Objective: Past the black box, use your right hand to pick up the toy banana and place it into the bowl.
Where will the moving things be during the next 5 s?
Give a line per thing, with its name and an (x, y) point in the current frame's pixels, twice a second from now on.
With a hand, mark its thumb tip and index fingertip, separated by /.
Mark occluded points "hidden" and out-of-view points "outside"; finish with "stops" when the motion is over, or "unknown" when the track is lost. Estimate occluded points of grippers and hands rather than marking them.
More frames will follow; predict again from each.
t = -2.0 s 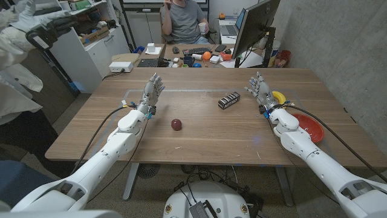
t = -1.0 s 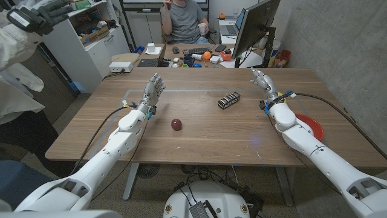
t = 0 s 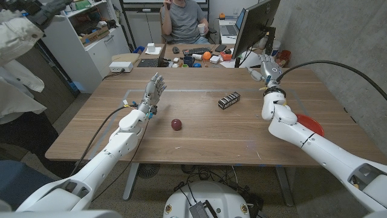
right robot hand: (247, 68)/(260, 55) (255, 69)/(269, 53) (263, 73)/(275, 58) (271, 79)/(283, 66) (274, 85)/(286, 75) (275, 89)/(287, 85) (273, 92)/(288, 89) (273, 95)/(288, 93) (274, 98)/(288, 96) stops
operator's right gloved hand: (59, 3)/(73, 0) (70, 8)/(86, 4) (81, 22)/(99, 21) (85, 31)/(102, 31) (87, 37)/(103, 40) (89, 42)/(107, 46) (89, 48)/(107, 54) (89, 51)/(106, 61) (89, 52)/(104, 63) stops

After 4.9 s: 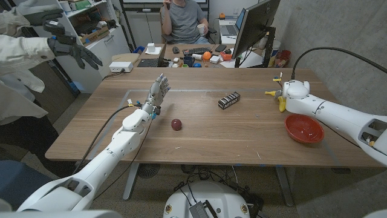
yellow toy banana: (279, 99) (279, 99) (280, 99) (279, 99) (277, 97) (275, 94) (274, 89) (274, 84) (275, 82) (279, 84) (283, 86)
right robot hand: (275, 97)/(287, 97) (276, 98)/(286, 97) (278, 99)/(286, 96) (277, 99)/(285, 95) (275, 97)/(283, 93) (273, 92)/(281, 90) (272, 87)/(280, 85) (272, 83)/(280, 79) (273, 83)/(281, 78) (277, 85)/(284, 79) (280, 87)/(287, 81)
operator's right gloved hand: (88, 54)/(102, 64) (88, 57)/(100, 66) (88, 59)/(98, 66) (87, 56)/(96, 62) (86, 51)/(94, 57) (84, 45)/(92, 51) (82, 39)/(90, 44) (78, 35)/(86, 40) (74, 35)/(82, 40) (70, 38)/(78, 43) (65, 42)/(74, 47)

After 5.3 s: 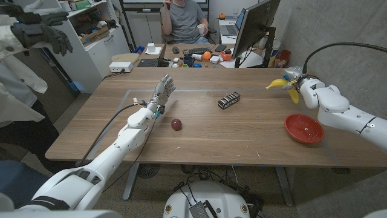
yellow toy banana: (285, 87) (294, 90) (302, 94) (308, 99) (311, 105) (310, 110) (307, 114) (306, 118) (306, 121) (305, 122) (304, 123)
left robot hand: (162, 81)/(167, 74) (164, 81)/(170, 74) stops
right robot hand: (282, 88)/(289, 82) (291, 91)/(298, 85) (299, 95)/(305, 88) (304, 101)/(310, 93) (306, 106)/(313, 99) (306, 111)/(312, 104) (303, 113)/(309, 106) (302, 117)/(308, 110) (302, 120)/(308, 112) stops
operator's right gloved hand: (63, 44)/(72, 49) (53, 47)/(62, 53) (42, 50)/(51, 58) (30, 53)/(39, 60) (21, 56)/(30, 63) (18, 58)/(27, 65) (19, 59)/(28, 67) (21, 63)/(29, 72) (21, 65)/(31, 73) (21, 67)/(32, 73) (21, 68)/(34, 72)

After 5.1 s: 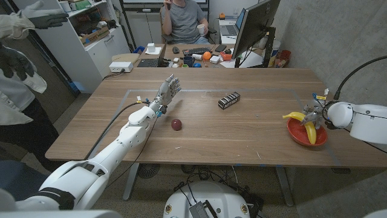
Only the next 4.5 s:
right robot hand: (301, 123)/(306, 113) (301, 119)/(304, 108) (298, 119)/(301, 104) (293, 117)/(300, 100) (292, 110)/(300, 96) (288, 104)/(301, 93) (284, 99)/(299, 89) (283, 93)/(298, 84) (284, 84)/(298, 74) (284, 75)/(299, 65)
operator's right gloved hand: (21, 68)/(34, 72) (30, 70)/(46, 64) (34, 71)/(51, 61) (21, 68)/(49, 57) (20, 63)/(46, 52) (20, 56)/(44, 45) (18, 46)/(40, 34) (11, 32)/(31, 18) (6, 13)/(20, 3) outside

